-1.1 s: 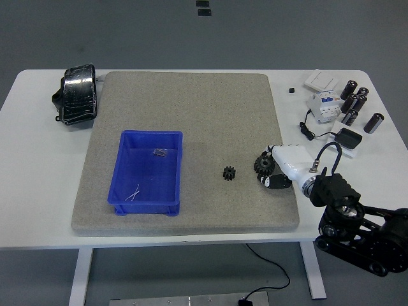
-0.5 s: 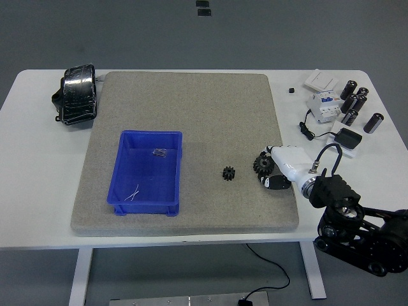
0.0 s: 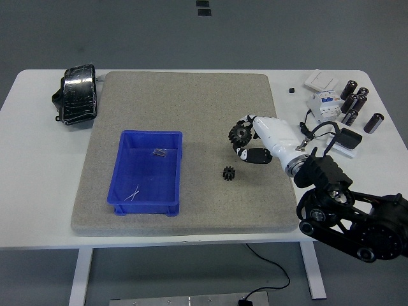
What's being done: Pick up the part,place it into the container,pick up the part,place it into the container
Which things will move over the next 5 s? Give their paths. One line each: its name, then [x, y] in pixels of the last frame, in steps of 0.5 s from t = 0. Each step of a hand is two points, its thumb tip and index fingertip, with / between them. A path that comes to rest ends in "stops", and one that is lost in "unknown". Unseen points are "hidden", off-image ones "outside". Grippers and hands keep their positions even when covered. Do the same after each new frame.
large black gear: [240, 135] [189, 134] [166, 148] [158, 161] [127, 175] [129, 182] [129, 189] stops
white and black robot hand: [235, 147]/[240, 124] [185, 147]/[188, 122] [165, 162]/[163, 134] [160, 174]/[153, 144] [159, 177]/[150, 134] [218, 168]/[215, 133] [226, 175]/[224, 148] [224, 177]/[222, 155] [224, 180]/[222, 162] [225, 180]/[222, 166] [226, 176]/[222, 163]

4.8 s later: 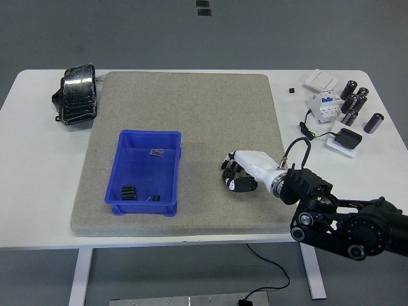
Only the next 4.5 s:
small black gear: [228, 174] [228, 164] [187, 156] [160, 160] [157, 175] stops
white and black robot hand: [226, 180]/[222, 168] [226, 170]/[222, 157] [186, 163]/[180, 148] [159, 165]/[153, 150] [153, 173]/[150, 155] [169, 143]/[170, 122] [229, 91]/[235, 78] [267, 77]/[273, 67] [290, 73]/[295, 64] [309, 74]/[313, 67]

